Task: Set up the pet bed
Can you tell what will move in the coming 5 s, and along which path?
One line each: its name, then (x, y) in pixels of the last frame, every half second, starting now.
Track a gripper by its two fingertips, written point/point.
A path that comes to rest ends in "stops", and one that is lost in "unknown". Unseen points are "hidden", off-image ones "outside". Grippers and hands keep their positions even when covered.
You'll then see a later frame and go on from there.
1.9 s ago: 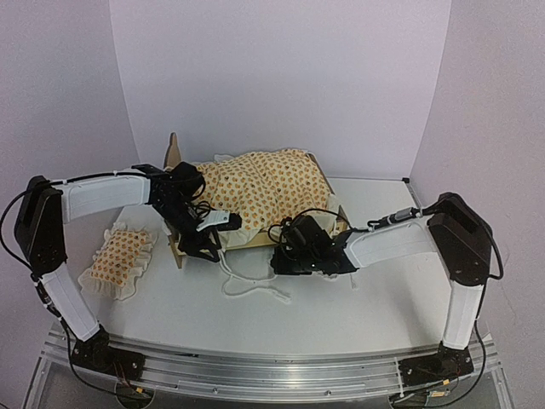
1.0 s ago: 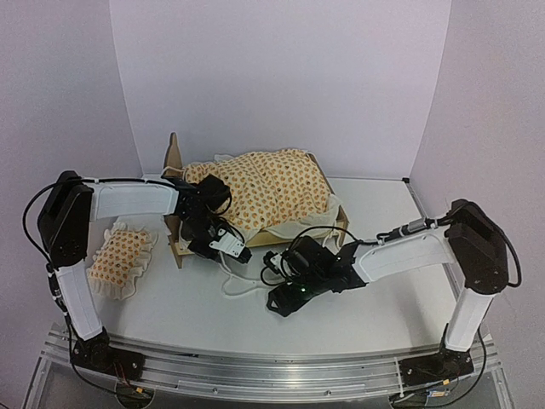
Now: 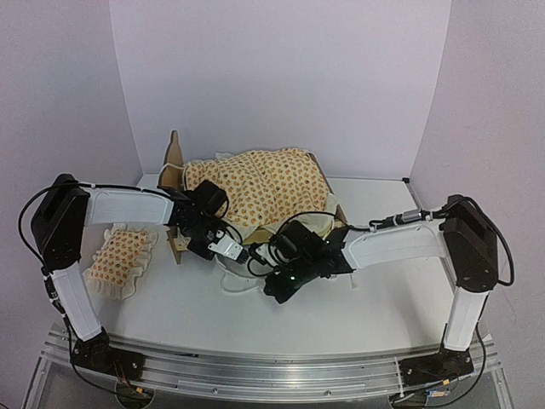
robot's left gripper: (221, 249)/(221, 250) (201, 248)/(208, 256) (205, 272)/(214, 271) (218, 252)/(222, 250) (215, 254)/(221, 251) (209, 258)/(217, 255) (211, 256)/(217, 254) (207, 249)/(208, 249) (206, 250)/(206, 250) stops
robot's right gripper: (266, 292)/(266, 292) (218, 253)/(218, 253) (241, 267)/(241, 267) (243, 270)/(243, 270) (234, 265)/(234, 265) (234, 268)/(234, 268) (231, 268)/(232, 268) (226, 263)/(226, 263) (213, 261)/(213, 261) (214, 264)/(214, 264) (199, 252)/(199, 252)

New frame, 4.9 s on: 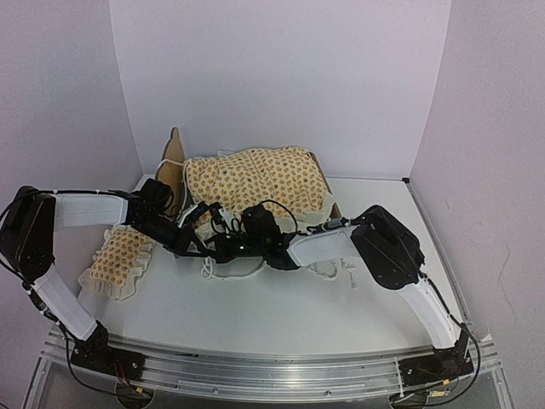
robot's left gripper: (207, 254)/(208, 254) (200, 256)/(205, 264) (180, 240)/(183, 260) (179, 259)/(190, 262) (184, 265)/(194, 263) (192, 263)/(194, 262) (189, 263)/(190, 263) (181, 259)/(181, 259) (180, 255)/(180, 255) (167, 228)/(168, 229) (134, 248)/(134, 249)
robot's right gripper: (200, 249)/(200, 248) (192, 270)/(192, 270) (191, 268)/(191, 268) (192, 269)/(192, 269) (192, 270)/(192, 270) (192, 271)/(192, 271) (193, 273)/(196, 271) (210, 276)/(221, 269) (231, 291)/(242, 276) (229, 259)/(229, 259) (230, 165)/(230, 165)

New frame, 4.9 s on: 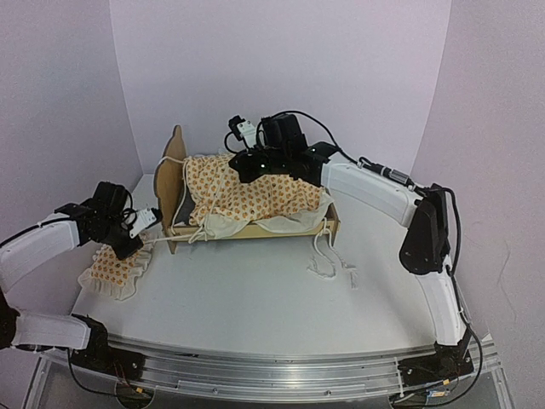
large patterned ruffled mattress with ties: (256, 191) (256, 191) (256, 191) (256, 191) (256, 191) (256, 191) (256, 191) (253, 189) (249, 188) (246, 187) (243, 191)
small patterned ruffled pillow: (118, 260) (119, 255) (120, 252) (123, 254) (126, 257) (131, 257) stops
robot's left gripper: (135, 242)/(135, 242) (120, 283)/(120, 284) (123, 272)/(123, 273) (120, 279)/(120, 280) (137, 220)/(143, 243) (179, 192)/(184, 219) (201, 211)/(205, 229) (190, 200)/(190, 200) (179, 185)/(180, 185) (169, 208)/(170, 208) (165, 200)/(169, 218)
robot's right gripper: (231, 165)/(231, 165) (231, 166)/(231, 166) (194, 226)/(195, 226) (197, 203)/(197, 203) (184, 254)/(203, 239) (315, 156)/(343, 166) (313, 199)/(326, 204) (324, 202)/(324, 202) (325, 198)/(325, 198) (318, 210)/(318, 210) (316, 210)/(327, 215)

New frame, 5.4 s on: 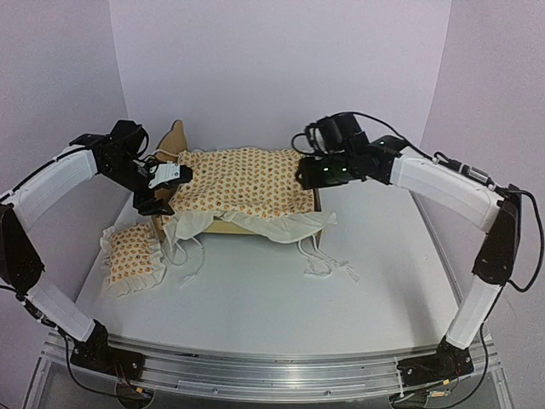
robot's left gripper: (174, 189)/(174, 214) (198, 214)/(195, 241) (200, 214)/(200, 224) (199, 215)/(200, 228) (195, 212)/(195, 213) (191, 196)/(191, 197) (185, 208)/(190, 218) (178, 224)/(191, 231) (183, 221)/(184, 222) (172, 189)/(172, 189) (166, 218)/(174, 232)
robot's right gripper: (296, 179)/(313, 177) (242, 233)/(254, 227) (251, 225)/(256, 223) (251, 226)/(256, 224) (254, 227)/(254, 227) (245, 209)/(247, 208) (235, 217)/(251, 216) (242, 215)/(257, 216) (250, 214)/(250, 214) (252, 185)/(253, 185) (245, 214)/(258, 213)

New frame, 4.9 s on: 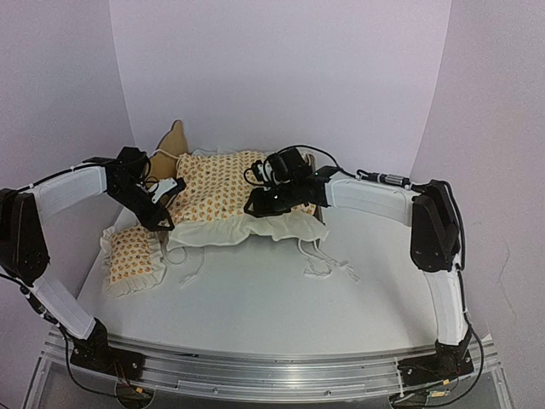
wooden pet bed frame: (233, 194) (233, 194) (230, 193) (228, 193) (227, 193) (228, 196) (234, 216) (227, 239) (249, 249) (281, 245) (281, 245)
large patterned ruffled mattress with ties: (244, 197) (244, 198) (241, 197) (238, 198) (237, 199) (238, 202) (244, 226) (237, 249) (252, 258) (281, 255) (281, 255)
small patterned ruffled pillow: (133, 257) (133, 257) (133, 257) (133, 257) (133, 257) (133, 257) (131, 258) (118, 258) (114, 252) stops
robot's left gripper: (166, 218)/(173, 228) (166, 196)/(174, 212) (167, 189)/(176, 205) (162, 184)/(170, 204) (160, 134)/(177, 158) (146, 136)/(167, 155) (152, 142)/(173, 159) (171, 160)/(173, 161) (231, 151)/(234, 155) (265, 112)/(280, 142) (203, 183)/(209, 203)
robot's right gripper: (246, 210)/(255, 209) (286, 188)/(306, 189) (301, 207)/(318, 206) (306, 208)/(323, 206) (305, 165)/(322, 167) (316, 194)/(319, 195) (326, 238)/(331, 239) (319, 177)/(345, 177) (298, 191)/(319, 189) (296, 167)/(317, 164) (325, 184)/(345, 185)

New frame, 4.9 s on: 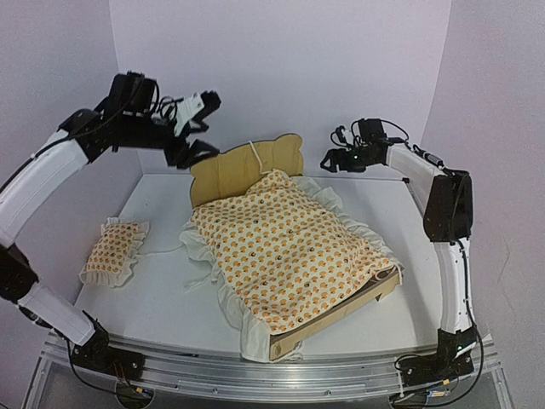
wooden pet bed frame: (281, 245) (281, 245) (270, 227) (258, 208) (244, 207) (229, 209) (229, 210) (231, 210) (226, 211) (246, 213) (269, 207)
large patterned ruffled mattress with ties: (281, 255) (281, 255) (269, 232) (256, 208) (242, 207) (226, 213) (227, 214) (228, 214) (225, 217) (241, 220) (258, 213)
robot's left gripper: (209, 132)/(219, 155) (191, 275)/(195, 290) (208, 265)/(215, 277) (201, 201)/(211, 212) (153, 173)/(169, 191) (142, 179)/(158, 192) (143, 223)/(154, 233) (146, 234)/(155, 244) (146, 234)/(156, 242) (144, 221)/(155, 230) (174, 188)/(186, 198)
robot's right gripper: (321, 167)/(340, 167) (366, 213)/(389, 217) (362, 247)/(385, 251) (333, 216)/(354, 225) (258, 266)/(283, 267) (306, 146)/(330, 146) (302, 155)/(317, 154) (302, 157)/(314, 156) (304, 162)/(305, 161) (327, 180)/(329, 179) (358, 206)/(361, 206)

